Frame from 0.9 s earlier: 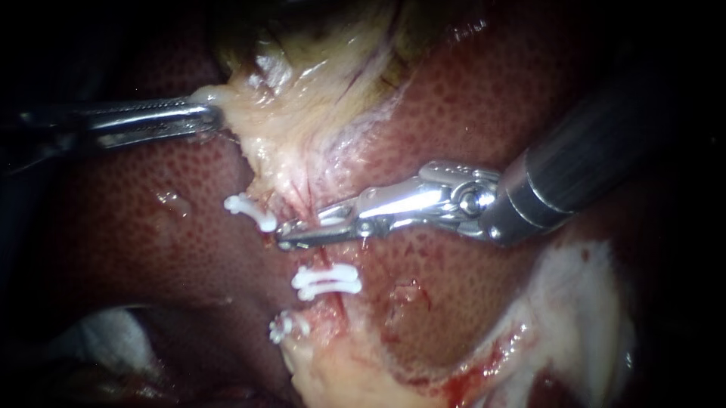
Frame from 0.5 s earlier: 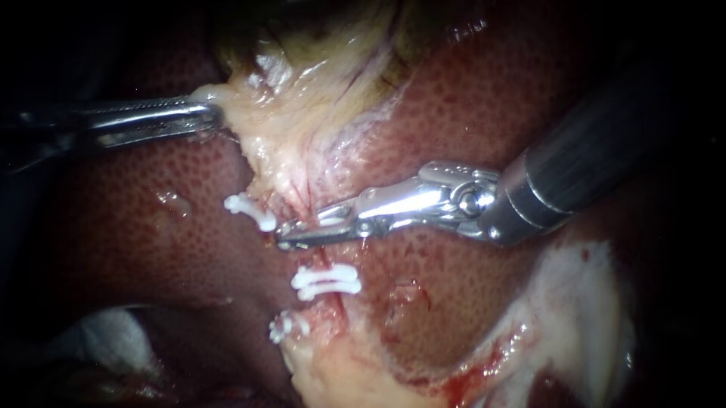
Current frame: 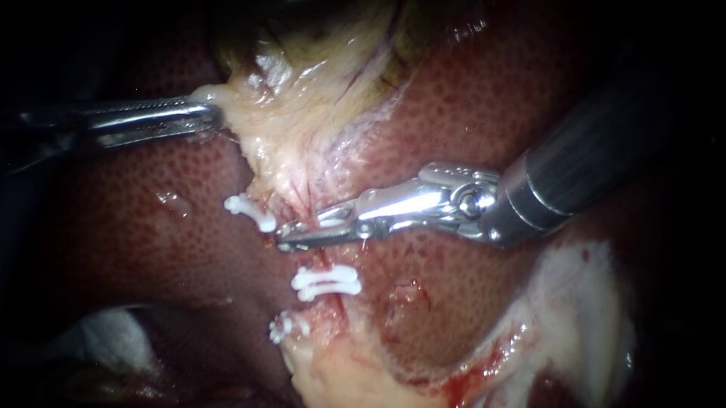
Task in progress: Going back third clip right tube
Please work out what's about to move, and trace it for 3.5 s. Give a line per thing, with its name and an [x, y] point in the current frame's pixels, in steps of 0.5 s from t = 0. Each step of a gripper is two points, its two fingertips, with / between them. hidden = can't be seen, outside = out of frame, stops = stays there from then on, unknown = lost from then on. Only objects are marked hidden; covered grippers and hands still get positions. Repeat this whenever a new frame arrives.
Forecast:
white surgical clip: [311, 232] [313, 231] [311, 233] [310, 234] [313, 235] [325, 235] [346, 234] [359, 234]
gallbladder with fatty tissue: [318, 75] [318, 75] [316, 75] [314, 75] [315, 75] [321, 77] [334, 75] [343, 73]
white surgical clip: [251, 212] [250, 209] [248, 210] [247, 211] [252, 213] [266, 215] [292, 220] [306, 221]
pair of white surgical clips: [327, 281] [327, 280] [325, 280] [322, 280] [325, 280] [335, 280] [351, 280] [360, 281]
left gripper: [221, 105]/[222, 120] [219, 105]/[220, 120] [217, 106]/[218, 121] [215, 106]/[216, 122] [219, 109]/[220, 125] [233, 114]/[236, 130] [269, 114]/[272, 133] [300, 113]/[304, 135]
right gripper: [281, 230]/[278, 245] [290, 215]/[292, 264] [335, 201]/[337, 255] [379, 187]/[382, 246] [413, 182]/[417, 245] [431, 189]/[436, 255] [438, 192]/[444, 260] [439, 192]/[444, 260]

